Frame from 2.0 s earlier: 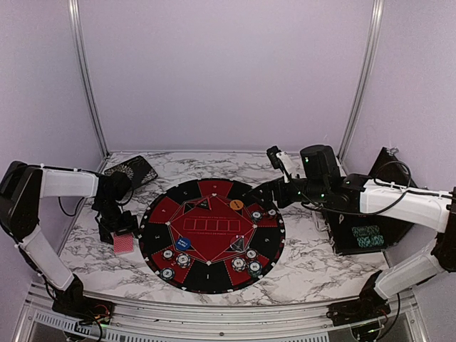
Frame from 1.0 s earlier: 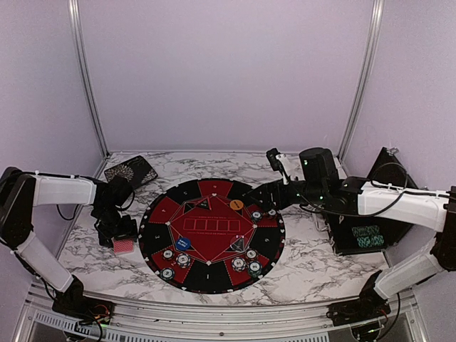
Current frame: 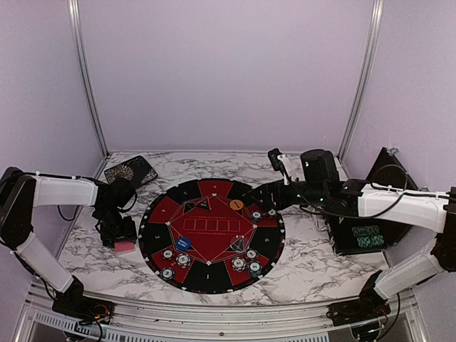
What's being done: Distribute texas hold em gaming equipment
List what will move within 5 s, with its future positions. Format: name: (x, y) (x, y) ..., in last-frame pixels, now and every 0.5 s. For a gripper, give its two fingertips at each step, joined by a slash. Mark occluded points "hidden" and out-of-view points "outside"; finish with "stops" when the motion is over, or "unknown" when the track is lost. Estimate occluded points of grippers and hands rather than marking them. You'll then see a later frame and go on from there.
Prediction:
red-backed card deck: (124, 244) (122, 244) (120, 245) (119, 244) (120, 235) (131, 224) (147, 219) (163, 220) (171, 224) stops
red-backed playing card: (124, 242) (122, 243) (120, 244) (119, 242) (120, 234) (131, 223) (147, 218) (163, 219) (171, 224) stops
left gripper: (112, 247)/(135, 242) (110, 247)/(133, 244) (108, 246)/(131, 245) (108, 243)/(130, 244) (109, 234)/(132, 235) (119, 222)/(142, 224) (135, 216)/(158, 222) (151, 216)/(171, 226) (160, 219)/(179, 231) stops
right gripper: (243, 195)/(256, 209) (243, 195)/(255, 209) (242, 195)/(254, 209) (240, 195)/(251, 209) (237, 195)/(246, 208) (231, 196)/(239, 209) (220, 199)/(229, 210) (208, 197)/(216, 208) (195, 200)/(202, 211) (186, 204)/(193, 214) (182, 207)/(189, 216)

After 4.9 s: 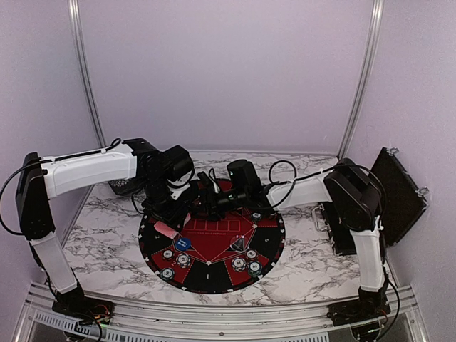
right gripper: (182, 207)/(189, 216) (180, 211)/(187, 219) (179, 211)/(185, 219) (179, 211)/(185, 218) (180, 210)/(185, 216) (183, 209)/(187, 215) (180, 211)/(184, 217) (178, 212)/(182, 217) (181, 210)/(186, 215) (184, 208)/(189, 213) (183, 199)/(188, 206)

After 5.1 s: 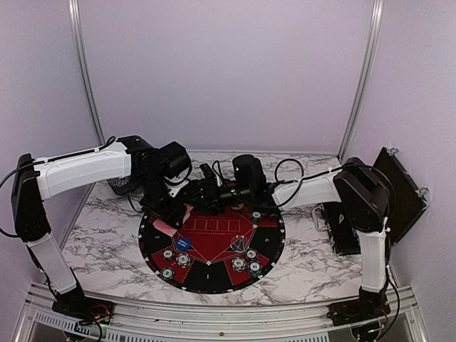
red-backed card deck: (171, 221) (171, 221) (171, 221) (171, 221) (171, 221) (171, 221) (168, 224) (165, 227) (163, 230) stops
red-backed playing card: (177, 215) (177, 215) (177, 215) (177, 215) (178, 212) (179, 209) (184, 204) (188, 200) (192, 195) (191, 200) (177, 212)
left gripper: (160, 216)/(179, 229) (160, 216)/(179, 229) (160, 216)/(179, 229) (160, 216)/(179, 229) (160, 216)/(179, 229) (160, 216)/(179, 229) (158, 219)/(176, 231) (155, 222)/(173, 234) (152, 225)/(170, 237) stops
right gripper: (183, 197)/(187, 204) (185, 201)/(190, 209) (186, 203)/(190, 210) (187, 204)/(189, 208) (189, 204)/(191, 206) (192, 202)/(194, 205) (196, 198)/(198, 200) (201, 193)/(202, 195) (205, 188)/(206, 190) (203, 192)/(204, 194) (187, 205)/(189, 207)

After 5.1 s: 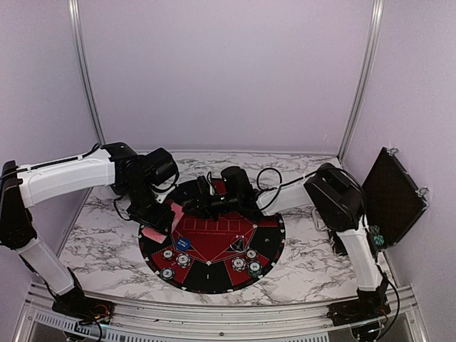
red-backed card deck: (160, 228) (160, 228) (160, 228) (160, 228) (160, 228) (161, 227) (165, 227) (169, 227) stops
red-backed playing card: (172, 216) (163, 228) (160, 233) stops
left gripper: (150, 223)/(168, 235) (149, 223)/(167, 235) (149, 223)/(167, 235) (149, 223)/(167, 235) (149, 223)/(167, 235) (150, 222)/(169, 235) (155, 222)/(173, 234) (159, 222)/(177, 234) stops
right gripper: (182, 209)/(183, 211) (174, 217)/(175, 220) (172, 223)/(173, 225) (171, 222)/(174, 228) (172, 219)/(178, 227) (181, 208)/(188, 218) (189, 202)/(196, 213) (189, 202)/(197, 213) (186, 205)/(194, 215) (183, 207)/(191, 217) (181, 212)/(187, 220)

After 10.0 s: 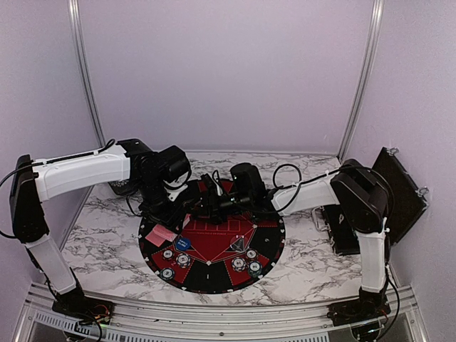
right gripper: (187, 207)/(192, 215) (185, 207)/(191, 216) (181, 209)/(188, 217) (180, 212)/(185, 220) stops

